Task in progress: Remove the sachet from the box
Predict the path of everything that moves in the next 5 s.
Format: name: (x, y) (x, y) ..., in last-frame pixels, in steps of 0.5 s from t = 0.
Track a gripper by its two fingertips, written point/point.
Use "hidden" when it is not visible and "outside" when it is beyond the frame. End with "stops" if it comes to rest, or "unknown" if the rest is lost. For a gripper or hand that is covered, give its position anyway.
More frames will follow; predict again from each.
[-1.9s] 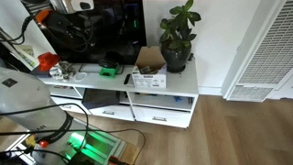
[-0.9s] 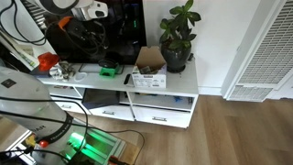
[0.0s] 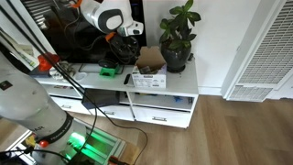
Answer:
gripper: (137, 59)/(129, 53) (147, 64)/(140, 58) (151, 71)/(145, 65) (151, 73)/(146, 68) (153, 72)/(148, 68) (154, 74)/(150, 70) (155, 76)/(151, 73) (155, 77)/(151, 74) (155, 77)/(153, 75) (153, 73)/(153, 73) (151, 68)/(151, 68)

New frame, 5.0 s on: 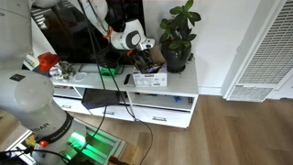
white and purple sachet: (154, 69) (152, 67) (144, 63) (136, 60) (129, 60) (122, 62) (118, 71) (117, 76) (119, 75) (121, 75) (122, 75)
gripper: (151, 68)/(151, 68) (150, 65)/(150, 65) (145, 61)/(145, 61) (136, 58)/(136, 58) (119, 59)/(119, 59) (120, 60)/(120, 60) (117, 69)/(117, 69) (117, 74)/(117, 74) (117, 74)/(117, 74) (119, 75)/(119, 75) (122, 75)/(119, 74)

